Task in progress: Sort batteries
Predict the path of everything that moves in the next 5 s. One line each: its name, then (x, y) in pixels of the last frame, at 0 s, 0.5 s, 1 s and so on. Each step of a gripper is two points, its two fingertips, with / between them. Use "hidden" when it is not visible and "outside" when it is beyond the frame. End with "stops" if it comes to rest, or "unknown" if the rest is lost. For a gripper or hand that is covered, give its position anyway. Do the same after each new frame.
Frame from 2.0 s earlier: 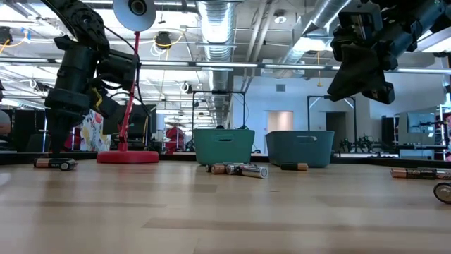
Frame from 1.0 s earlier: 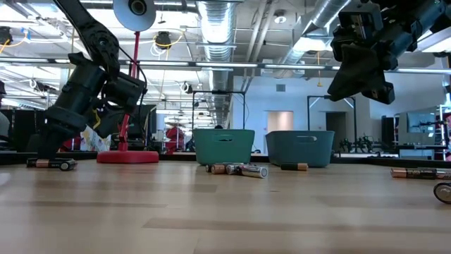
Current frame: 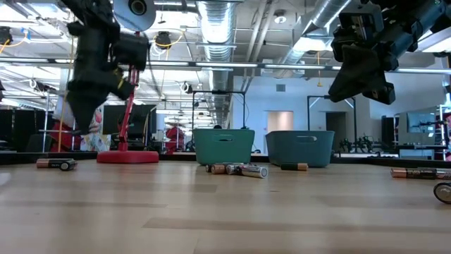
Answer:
black and copper battery: (84, 131) (164, 101) (230, 98) (272, 107) (287, 117) hidden hidden hidden hidden hidden hidden
robot's left gripper: (82, 131)/(83, 130) (174, 93)/(175, 92) (233, 103)/(233, 103) (278, 110)/(278, 110) (288, 125)/(288, 124) (286, 129)/(289, 126) (264, 101)/(267, 99) (210, 88)/(211, 86) (123, 104)/(124, 103) (82, 127)/(85, 126) (63, 144)/(65, 144)
robot's right gripper: (331, 93)/(333, 99) (331, 93)/(334, 100) (324, 98)/(329, 104) (322, 104)/(327, 109) (321, 104)/(326, 110) (323, 103)/(328, 109) (326, 106)/(330, 111) (332, 103)/(335, 108) (338, 100)/(341, 105) stops

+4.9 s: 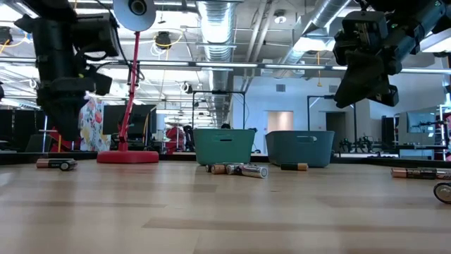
black and silver battery: (58, 162) (58, 162) (58, 162) (58, 162) (143, 111) hidden hidden hidden hidden hidden hidden
robot's left gripper: (69, 139)/(72, 139) (45, 159)/(47, 159) (41, 164)/(42, 165) (43, 164)/(45, 164) (136, 101)/(137, 100) (212, 111)/(213, 111) (219, 152)/(220, 152) (217, 161)/(218, 161) (217, 161)/(219, 162) (221, 144)/(224, 143) (220, 107)/(223, 104)

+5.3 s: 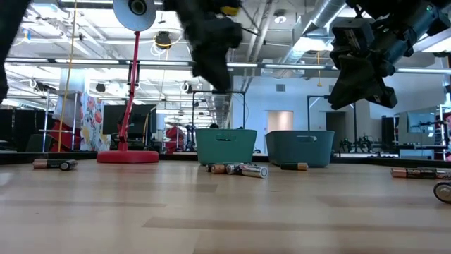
black and copper battery: (438, 172) (438, 172) (438, 172) (438, 172) (438, 172) (433, 166) (412, 139) (339, 79) (295, 116) hidden hidden
robot's left gripper: (224, 93)/(227, 88) (163, 70)/(165, 60) (146, 76)/(146, 65) (149, 78)/(149, 69) stops
robot's right gripper: (330, 101)/(334, 107) (320, 88)/(324, 100) (356, 108)/(361, 119) (416, 140)/(419, 142) outside/(449, 164) (441, 187)/(439, 184) (410, 139)/(411, 139) (332, 70)/(332, 70) (295, 129)/(295, 129) (291, 157)/(292, 157) (286, 156)/(292, 156)

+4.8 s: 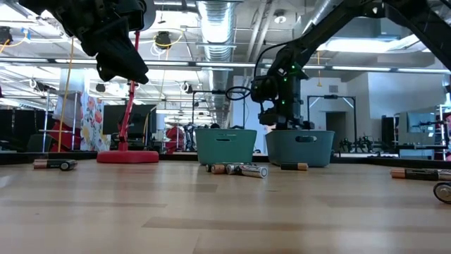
black and copper battery: (294, 167) (294, 167) (294, 167) (294, 167) (294, 167) (295, 166) (299, 166) (301, 157) (298, 136) hidden hidden
robot's right gripper: (287, 156)/(290, 156) (286, 148)/(293, 149) (294, 100)/(300, 103) (298, 105)/(303, 110) (297, 138)/(303, 141) (292, 156)/(299, 156) (297, 175)/(300, 175) (308, 139)/(309, 140) (297, 94)/(297, 95) (302, 144)/(302, 144) (301, 161)/(304, 161)

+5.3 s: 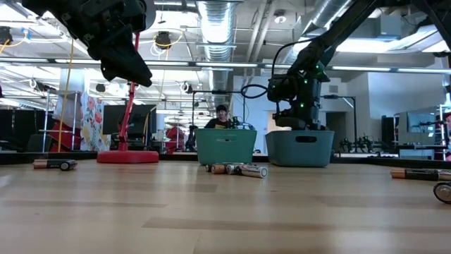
black and copper battery: (414, 175) (414, 175) (414, 175) (414, 175) (414, 175) (415, 175) (408, 148) (358, 102) (321, 72) hidden hidden
robot's left gripper: (151, 82)/(151, 76) (151, 82)/(151, 76) (152, 82)/(151, 76) (152, 82)/(151, 76) (152, 82)/(151, 76) (152, 82)/(151, 76) (152, 82)/(151, 76) (152, 82)/(150, 77) (155, 83)/(156, 79) (157, 90)/(160, 88) (157, 93)/(160, 91)
robot's right gripper: (298, 161)/(303, 161) (299, 124)/(305, 125) (344, 86)/(350, 91) (396, 115)/(400, 120) (402, 157)/(403, 158) (416, 191)/(414, 188) (406, 161)/(406, 161) (360, 83)/(361, 84) (295, 92)/(296, 92) (293, 152)/(294, 152) (291, 160)/(294, 160)

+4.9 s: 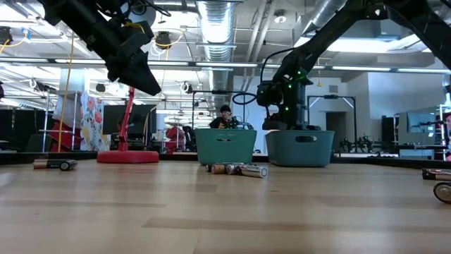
black and copper battery: (49, 164) (49, 164) (49, 164) (49, 164) (49, 164) (50, 164) (51, 146) (134, 117) (237, 87) (270, 100) (286, 125)
robot's left gripper: (157, 92)/(160, 90) (157, 92)/(160, 91) (129, 111)/(132, 110) (81, 126)/(86, 124) (53, 145)/(56, 145) (41, 168)/(42, 169) (40, 153)/(41, 154) (117, 93)/(119, 93) (241, 83)/(242, 82) (286, 116)/(288, 115) (286, 132)/(287, 132)
robot's right gripper: (291, 160)/(293, 160) (290, 155)/(298, 155) (288, 97)/(296, 100) (291, 80)/(297, 83) (308, 99)/(315, 101) (333, 88)/(341, 92) (371, 91)/(378, 97) (393, 127)/(398, 134) (378, 138)/(385, 144) (370, 140)/(379, 146) (366, 140)/(375, 146)

